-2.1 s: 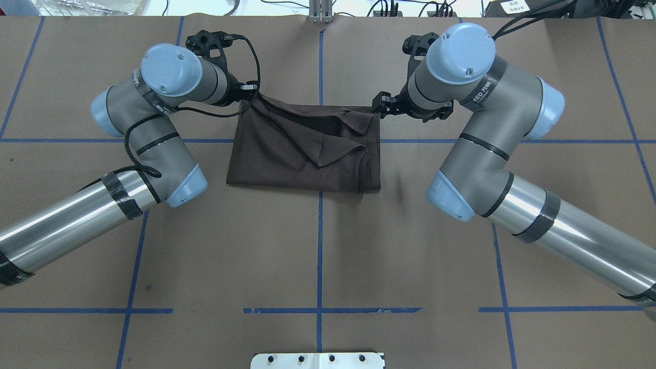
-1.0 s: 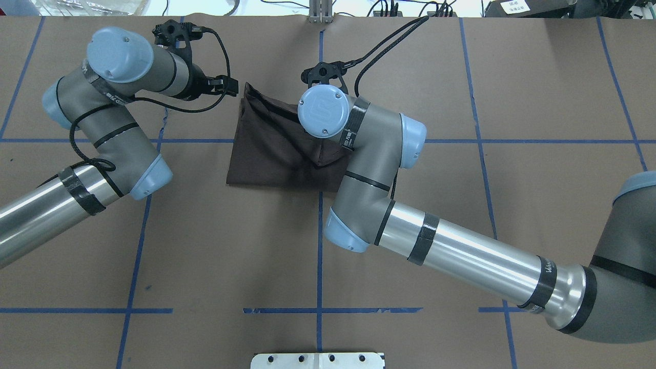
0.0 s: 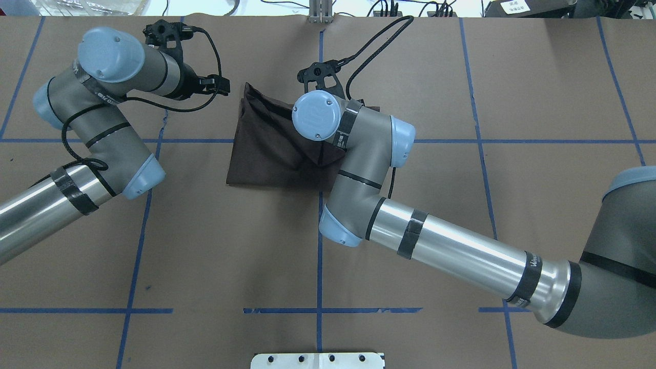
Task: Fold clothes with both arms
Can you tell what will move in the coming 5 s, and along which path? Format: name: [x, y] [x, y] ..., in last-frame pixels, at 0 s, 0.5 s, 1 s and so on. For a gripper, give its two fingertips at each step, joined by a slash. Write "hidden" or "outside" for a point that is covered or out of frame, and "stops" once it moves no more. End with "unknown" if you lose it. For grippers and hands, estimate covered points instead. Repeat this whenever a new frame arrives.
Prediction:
dark brown shirt: [303, 145] [308, 136] [314, 131] [319, 127] stops
robot's right gripper: [339, 115]/[345, 113] [358, 91]/[359, 90] [345, 76]/[361, 71] [311, 113]/[345, 102] [312, 138]/[342, 123] [320, 141]/[344, 127] [324, 140]/[341, 130] [323, 141]/[337, 133] [323, 143]/[337, 135] [331, 137]/[331, 137] [343, 108]/[343, 108]

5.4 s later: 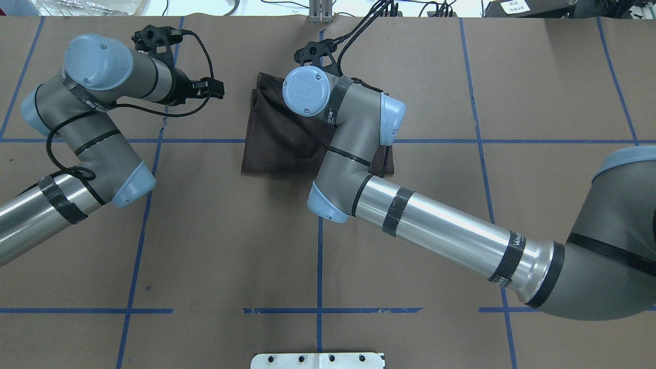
robot's left gripper: [187, 99]/[221, 95] [186, 100]/[220, 96] [184, 100]/[219, 96] [184, 100]/[219, 95] [184, 100]/[218, 96] [184, 100]/[218, 96] [184, 100]/[218, 96] [184, 100]/[219, 96] [184, 100]/[219, 96] [187, 101]/[222, 97] [147, 117]/[187, 120]
robot's right gripper: [336, 97]/[337, 97] [311, 137]/[331, 129] [313, 144]/[333, 134] [321, 143]/[336, 134] [323, 143]/[338, 135] [332, 141]/[336, 139] [334, 129]/[335, 129] [347, 103]/[347, 103] [355, 91]/[356, 90] [347, 72]/[370, 65] [406, 63]/[446, 55]

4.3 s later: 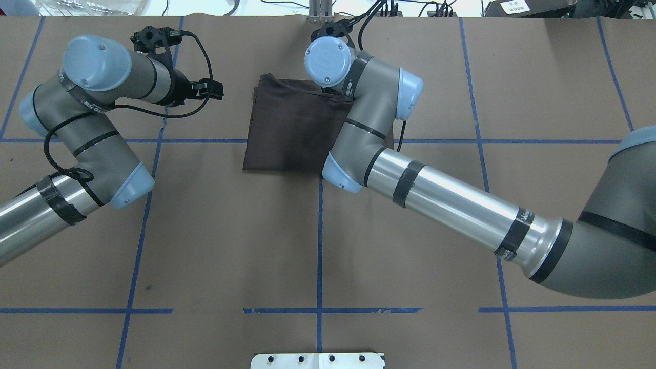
robot's left gripper: [185, 100]/[220, 96] [175, 112]/[211, 111] [72, 118]/[116, 129] outside outside outside outside outside stops
robot's right gripper: [350, 84]/[362, 79] [365, 61]/[402, 54] [491, 74]/[533, 60] [654, 136]/outside outside outside stops

